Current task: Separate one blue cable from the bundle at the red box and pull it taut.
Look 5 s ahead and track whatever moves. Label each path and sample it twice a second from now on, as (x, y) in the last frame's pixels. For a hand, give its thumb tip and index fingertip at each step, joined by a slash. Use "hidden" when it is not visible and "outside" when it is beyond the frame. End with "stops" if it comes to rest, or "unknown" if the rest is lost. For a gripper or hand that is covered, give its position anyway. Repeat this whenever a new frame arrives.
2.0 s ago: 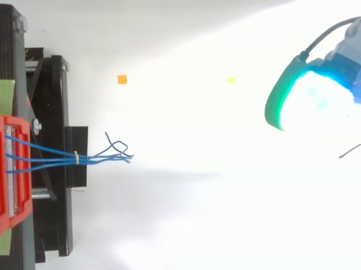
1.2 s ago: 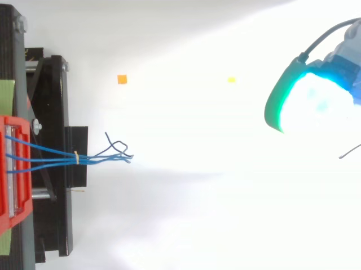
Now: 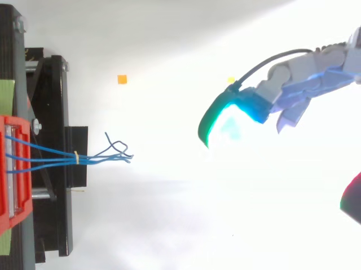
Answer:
blue cable: (76, 162) (76, 162) (76, 162) (76, 162) (76, 162) (76, 162) (76, 162) (78, 165) (80, 169) (82, 173) (80, 178)
blue cable: (82, 156) (82, 156) (82, 156) (82, 156) (82, 156) (82, 156) (82, 156) (82, 161) (82, 166) (82, 171) (80, 174)
blue cable: (80, 160) (80, 160) (80, 160) (80, 160) (80, 160) (80, 160) (80, 160) (81, 164) (82, 167) (83, 172) (80, 177)
five-fingered robot hand: (337, 196)/(219, 154) (259, 217)/(177, 170) (201, 194)/(138, 151) (184, 168)/(124, 123) (159, 161)/(109, 122) (133, 169)/(90, 138) (107, 183)/(68, 161) (104, 193)/(68, 175) (102, 203)/(68, 188) (100, 213)/(71, 202) (88, 212)/(66, 213)

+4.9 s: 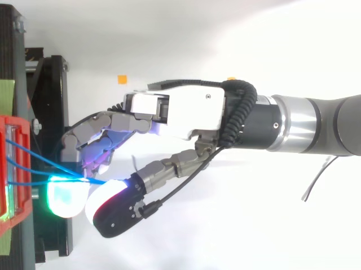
blue cable: (80, 180) (81, 172) (80, 174) (80, 174) (82, 167) (85, 146) (86, 144) (87, 138) (88, 129) (89, 119) (90, 116)
blue cable: (80, 176) (82, 164) (83, 155) (84, 159) (84, 159) (88, 142) (89, 138) (91, 132) (91, 125) (92, 118) (93, 116)
blue cable: (80, 179) (81, 169) (80, 171) (81, 171) (82, 166) (87, 147) (88, 144) (89, 139) (89, 130) (89, 120) (90, 117)
five-fingered robot hand: (88, 215)/(66, 216) (90, 202)/(67, 201) (92, 193)/(67, 189) (89, 198)/(63, 191) (87, 195)/(57, 186) (87, 191)/(60, 181) (96, 189)/(64, 179) (102, 180)/(68, 171) (104, 163)/(73, 156) (106, 145)/(78, 141) (110, 140)/(85, 139)

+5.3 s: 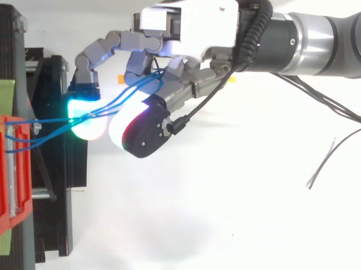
blue cable: (91, 115) (89, 111) (87, 107) (83, 100) (80, 99) (79, 98) (80, 96) (85, 98) (89, 102) (90, 107) (91, 112)
blue cable: (94, 115) (93, 113) (91, 110) (89, 108) (87, 108) (87, 108) (86, 113) (87, 125) (87, 134) (87, 140) (86, 147)
blue cable: (91, 115) (89, 113) (87, 110) (84, 105) (82, 104) (82, 106) (82, 112) (85, 126) (86, 138) (84, 147) (83, 155)
five-fingered robot hand: (112, 139)/(89, 139) (103, 131)/(88, 139) (95, 123)/(86, 138) (86, 118)/(77, 133) (82, 118)/(73, 131) (79, 113)/(74, 131) (77, 123)/(73, 134) (83, 139)/(77, 144) (84, 149)/(79, 155) (81, 155)/(78, 164) (77, 162)/(77, 173)

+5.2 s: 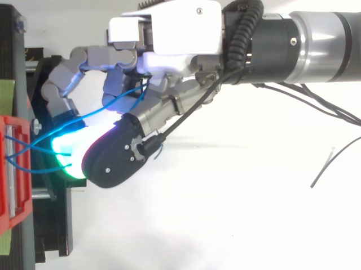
blue cable: (92, 114) (92, 114) (92, 111) (91, 115) (92, 120) (92, 125) (92, 131) (93, 131) (91, 130) (89, 127) (88, 129)
blue cable: (86, 149) (89, 156) (90, 159) (87, 163) (85, 176) (86, 186) (85, 192) (85, 191) (85, 187) (82, 185) (83, 186)
blue cable: (82, 159) (85, 171) (86, 184) (86, 185) (86, 189) (86, 193) (86, 197) (86, 195) (79, 201) (68, 216) (70, 212)
five-fingered robot hand: (76, 165)/(76, 177) (86, 187)/(80, 179) (98, 194)/(82, 183) (70, 166)/(70, 187) (80, 189)/(75, 190) (90, 200)/(81, 192) (97, 207)/(82, 196) (103, 208)/(71, 197) (94, 199)/(61, 193) (79, 190)/(58, 192) (93, 202)/(66, 196)

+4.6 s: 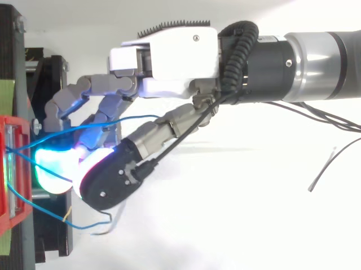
blue cable: (88, 126) (88, 130) (88, 133) (88, 135) (88, 134) (88, 132) (91, 127) (99, 113) (101, 113) (95, 102) (88, 83)
blue cable: (81, 184) (83, 186) (85, 182) (85, 177) (84, 173) (87, 175) (83, 184) (84, 188) (82, 181) (82, 185) (83, 178)
blue cable: (65, 219) (71, 211) (73, 207) (74, 207) (74, 207) (74, 208) (75, 207) (75, 205) (74, 205) (74, 205) (77, 193)
five-fingered robot hand: (76, 188)/(58, 192) (98, 206)/(68, 197) (97, 200)/(80, 198) (88, 185)/(86, 196) (82, 174)/(88, 193) (106, 197)/(93, 191) (110, 191)/(100, 178) (123, 180)/(107, 170) (128, 176)/(109, 164) (115, 158)/(98, 155) (99, 110)/(90, 109)

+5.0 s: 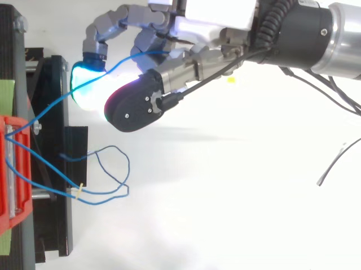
blue cable: (88, 83) (86, 83) (92, 85) (96, 90) (94, 96) (94, 98) (95, 101) (93, 100) (91, 97) (90, 98) (83, 75)
blue cable: (77, 193) (77, 193) (77, 192) (78, 189) (79, 185) stops
five-fingered robot hand: (99, 110)/(90, 109) (89, 87)/(89, 105) (90, 99)/(87, 117) (91, 109)/(92, 128) (87, 103)/(91, 132) (86, 107)/(89, 134) (85, 111)/(87, 135) (87, 115)/(89, 139) (90, 118)/(93, 143) (80, 107)/(97, 146) (93, 113)/(93, 132)

